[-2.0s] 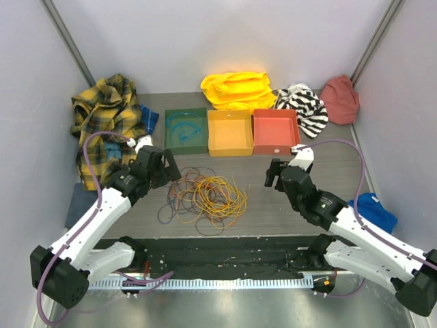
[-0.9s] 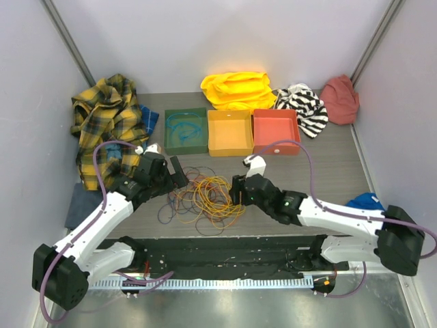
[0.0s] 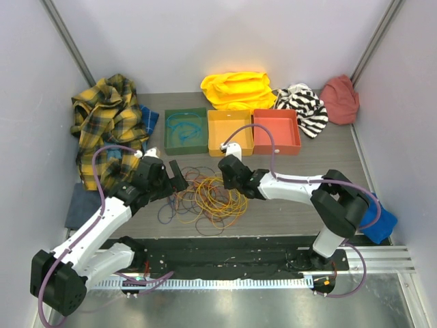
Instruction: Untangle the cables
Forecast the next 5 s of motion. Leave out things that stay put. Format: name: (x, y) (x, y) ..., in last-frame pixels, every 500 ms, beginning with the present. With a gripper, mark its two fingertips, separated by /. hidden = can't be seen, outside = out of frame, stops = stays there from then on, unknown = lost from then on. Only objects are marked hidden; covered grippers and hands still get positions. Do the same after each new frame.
short yellow cable: (221, 195) (225, 194) (225, 194) (229, 190) (233, 195) (230, 201) (224, 194) (217, 179) (220, 174) (219, 172) (226, 167)
long yellow cable: (221, 196) (227, 143) (252, 143) (260, 123) (254, 135) (249, 148) (234, 184) (224, 192) (223, 191) (218, 192) (219, 191)
long yellow cable: (225, 198) (229, 197) (229, 197) (231, 196) (235, 196) (232, 203) (232, 195) (229, 193) (229, 192) (223, 193) (225, 190)
robot's left gripper: (166, 192)/(187, 184) (167, 191)/(188, 183) (175, 176)/(196, 168) (206, 165)/(226, 164) (233, 169)/(250, 183) (247, 160)/(261, 172) (216, 146)/(216, 146) (200, 127)/(201, 127) (223, 125)/(223, 125) stops
robot's right gripper: (226, 179)/(228, 178) (242, 134)/(243, 134) (266, 129)/(267, 129) (276, 102)/(276, 102) (270, 117)/(270, 117) (269, 124)/(269, 124) (265, 144)/(287, 144) (245, 163)/(264, 161) (221, 160)/(238, 155) (217, 184)/(230, 178) (227, 183)/(227, 183)

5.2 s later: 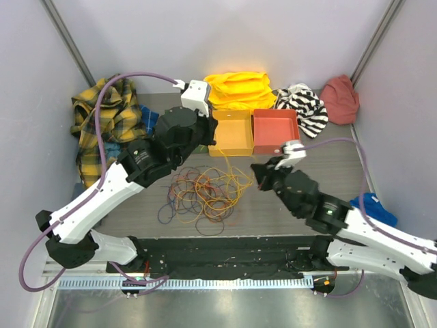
short yellow cable: (230, 164) (243, 146) (231, 146) (218, 148) (208, 118) (219, 81) (224, 80) (226, 85) (237, 105) (253, 123) (264, 128)
long yellow cable: (227, 189) (237, 190) stops
robot's left gripper: (216, 120)/(216, 120) (199, 125)/(199, 125) (177, 127)/(178, 126) (214, 131)/(214, 131) (217, 76)/(217, 76) (223, 57)/(224, 57) (218, 42)/(218, 42) (229, 60)/(229, 60) (234, 94)/(235, 94) (226, 108)/(240, 108) (228, 104)/(250, 106)
robot's right gripper: (254, 164)/(254, 164) (287, 158)/(287, 158) (322, 155)/(322, 155) (281, 161)/(295, 161) (259, 172)/(277, 171) (268, 173)/(284, 173) (271, 174)/(288, 173) stops

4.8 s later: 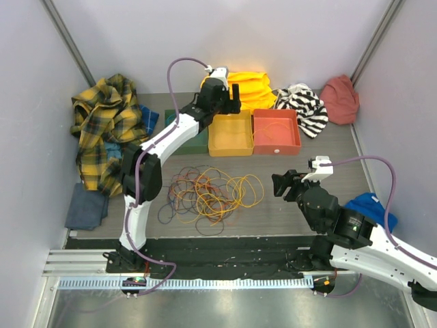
short yellow cable: (264, 128) (264, 128) (264, 128) (248, 127) (220, 124) (212, 133) (217, 135) (220, 132) (228, 133) (231, 133) (234, 133)
robot's left gripper: (223, 104)/(241, 104) (246, 118)/(265, 128) (248, 130)/(260, 140) (245, 129)/(245, 129) (213, 90)/(213, 90) (217, 113)/(217, 113) (219, 115)/(219, 115) (229, 109)/(229, 109) (231, 115)/(232, 115) (215, 123)/(234, 114) (190, 132)/(213, 126)

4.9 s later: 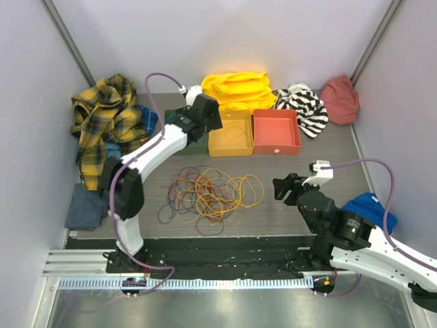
long yellow cable: (223, 192) (223, 192) (223, 192) (221, 182) (215, 160) (216, 147) (222, 157) (223, 155) (223, 140) (235, 186) (246, 148)
long yellow cable: (239, 191) (239, 191) (239, 191) (239, 188) (240, 182) (229, 171) (226, 175) (226, 176) (227, 177) (231, 207) (244, 178)
robot's left gripper: (193, 128)/(216, 122) (199, 171)/(222, 173) (197, 170)/(214, 171) (204, 171)/(205, 171) (203, 135)/(204, 135) (212, 81)/(213, 81) (232, 108)/(232, 108) (244, 117)/(244, 117) (245, 98)/(245, 98) (240, 143)/(241, 143) (240, 102)/(240, 102)
robot's right gripper: (274, 180)/(290, 181) (269, 183)/(284, 184) (269, 185)/(283, 186) (270, 185)/(285, 186) (269, 185)/(284, 185) (269, 182)/(283, 183) (267, 184)/(282, 185) (256, 189)/(271, 189) (276, 178)/(290, 180) (274, 183)/(289, 184) (273, 184)/(288, 185)

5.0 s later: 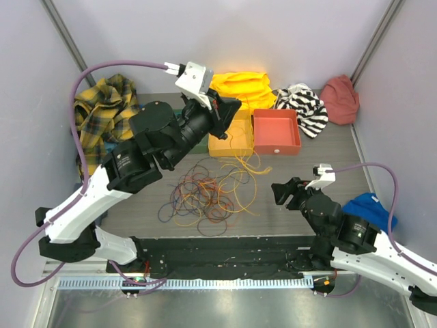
long yellow cable: (246, 147) (249, 149) (250, 150) (251, 150) (249, 150) (247, 150) (248, 150) (232, 135) (212, 153) (186, 144) (190, 134)
long yellow cable: (244, 177) (248, 185) (248, 186) (248, 185) (246, 186) (245, 183) (252, 192) (285, 172) (281, 177) (304, 192) (295, 207)
robot's left gripper: (241, 101)/(241, 101) (255, 111)/(255, 111) (259, 111)/(259, 112) (259, 112)/(259, 112) (257, 113)/(258, 113) (258, 114)/(259, 114) (251, 113)/(251, 113) (184, 105)/(185, 105) (157, 125)/(158, 124) (135, 116)/(136, 115) (156, 99)/(157, 99)
robot's right gripper: (273, 185)/(288, 185) (258, 183)/(274, 182) (246, 186)/(264, 184) (257, 182)/(257, 182) (261, 180)/(277, 180) (259, 181)/(265, 180) (271, 179)/(271, 179) (309, 168)/(309, 168) (331, 164)/(331, 164) (374, 163)/(374, 164) (345, 162)/(345, 162)

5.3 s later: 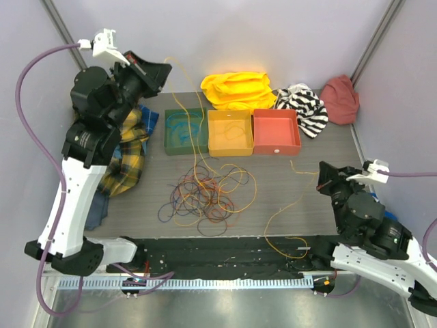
long yellow cable: (193, 128) (212, 90) (222, 93) (227, 118) (230, 131) stops
long yellow cable: (290, 215) (282, 217) (279, 218) (278, 219) (277, 219) (277, 220) (277, 220) (277, 220) (275, 220) (267, 218) (259, 216)
robot's left gripper: (170, 65)/(170, 65) (191, 20)/(192, 20) (214, 39)/(214, 39) (219, 103)/(219, 103) (204, 92)/(204, 92) (204, 109)/(204, 109) (220, 109)/(220, 109) (209, 123)/(210, 123) (204, 119)/(226, 116) (196, 145)/(220, 143) (218, 197)/(239, 204)
robot's right gripper: (322, 162)/(322, 162) (303, 167)/(303, 167) (298, 169)/(298, 169) (297, 170)/(297, 170) (295, 171)/(295, 171) (294, 172)/(294, 172) (295, 172)/(295, 172) (295, 172)/(295, 172) (294, 172)/(294, 172) (275, 178)/(275, 178) (264, 167)/(264, 167)

